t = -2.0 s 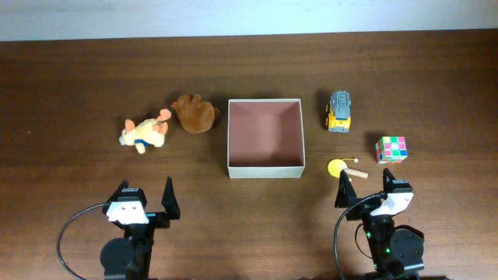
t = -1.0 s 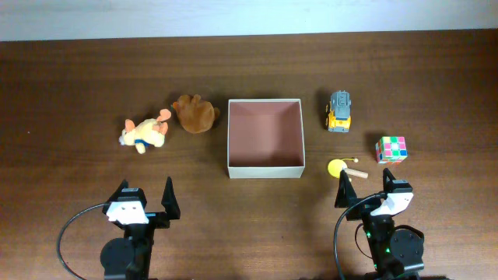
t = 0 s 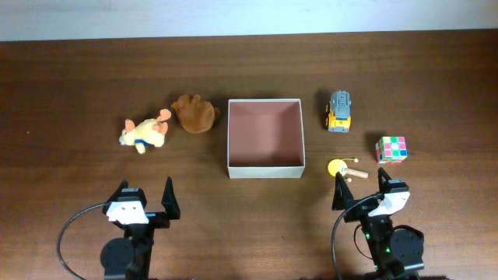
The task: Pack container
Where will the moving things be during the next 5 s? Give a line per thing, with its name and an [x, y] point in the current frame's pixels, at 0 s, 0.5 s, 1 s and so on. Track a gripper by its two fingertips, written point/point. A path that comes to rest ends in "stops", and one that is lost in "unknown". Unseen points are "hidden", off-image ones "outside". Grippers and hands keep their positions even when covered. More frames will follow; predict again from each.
yellow and grey toy truck: [338, 111] [338, 111] [338, 111] [338, 111] [338, 111] [338, 111] [338, 112] [338, 112] [338, 111] [325, 92] [275, 97]
robot's right gripper: [339, 174]/[376, 170] [359, 154]/[406, 151] [335, 84]/[377, 84] [332, 95]/[368, 97] [324, 113]/[357, 114] [320, 111]/[351, 112] [322, 114]/[346, 115] [325, 115]/[343, 115] [326, 119]/[344, 120] [310, 89]/[325, 89] [261, 101]/[274, 96]

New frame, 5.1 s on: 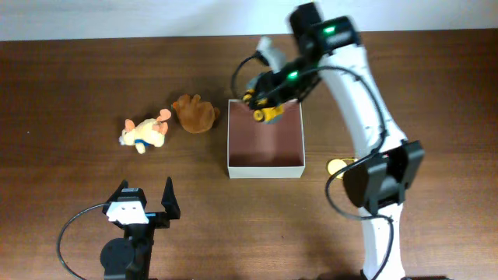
yellow and grey toy truck: [263, 100] [248, 119] [245, 117] [241, 125] [241, 125] [241, 125] [241, 125] [241, 125] [239, 126] stops
robot's right gripper: [250, 106]/[264, 100] [234, 122]/[253, 118] [233, 119]/[251, 116] [230, 121]/[255, 117] [236, 114]/[256, 110] [252, 121]/[266, 118] [261, 120]/[274, 118] [258, 119]/[271, 118] [250, 118]/[263, 116] [255, 132]/[271, 129] [251, 134]/[266, 132]

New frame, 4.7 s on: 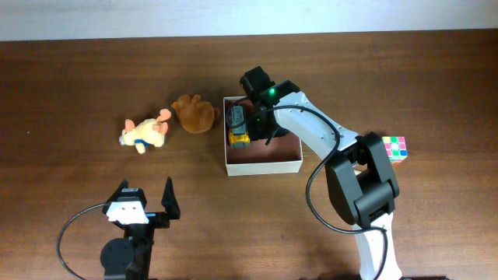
yellow and grey toy truck: [238, 126] [236, 126] [238, 126] [248, 124] [250, 123] stops
white box with pink interior: [263, 135] [261, 135] [262, 135] [273, 133] [275, 132] stops
robot's right gripper: [255, 134]/[270, 131] [248, 132]/[263, 130] [264, 123]/[279, 123] [276, 119]/[291, 120] [280, 119]/[294, 122] [279, 121]/[296, 124] [282, 99]/[309, 98] [355, 74]/[395, 76] [380, 132]/[422, 135] [368, 152]/[407, 158] [379, 141]/[416, 141]

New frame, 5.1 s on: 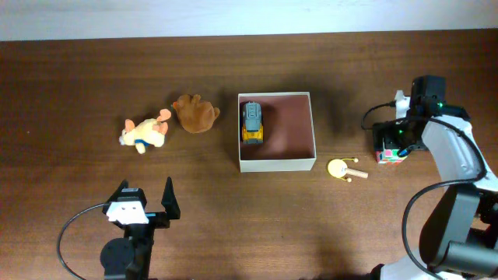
multicoloured puzzle cube: [391, 149] [391, 149] [385, 149] [374, 148] [364, 146] [358, 146] [360, 148] [363, 149] [358, 114] [300, 105] [291, 110]
robot's right gripper: [378, 143]/[415, 141] [365, 149]/[399, 147] [365, 149]/[390, 149] [363, 140]/[383, 146] [342, 131]/[367, 146] [343, 139]/[370, 146] [349, 144]/[367, 144] [351, 148]/[368, 148] [339, 108]/[355, 109] [283, 104]/[296, 101] [276, 111]/[293, 108]

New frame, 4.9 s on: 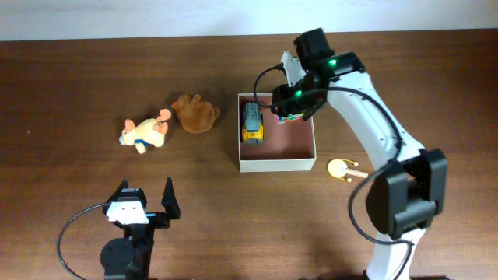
robot's right gripper: [274, 110]/[291, 107] [283, 109]/[301, 107] [280, 108]/[301, 105] [263, 116]/[282, 112] [269, 130]/[289, 126] [296, 135]/[326, 128] [329, 150]/[366, 146] [352, 165]/[392, 179] [357, 153]/[378, 179] [352, 150]/[365, 177] [351, 154]/[356, 169]

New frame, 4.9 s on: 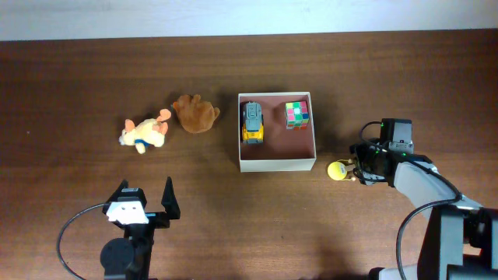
yellow wooden rattle drum: [345, 169] [345, 169] [345, 169] [345, 169] [345, 170] [350, 171] [355, 173] [355, 173] [355, 173] [357, 170] [359, 167]
robot's right gripper: [352, 151]/[358, 168] [348, 162]/[356, 175] [354, 165]/[366, 174] [352, 162]/[360, 175] [349, 167]/[353, 174] [356, 168]/[358, 169] [356, 162]/[368, 167] [354, 163]/[361, 167] [355, 165]/[358, 167] [361, 169]/[364, 170] [363, 170]/[365, 171]

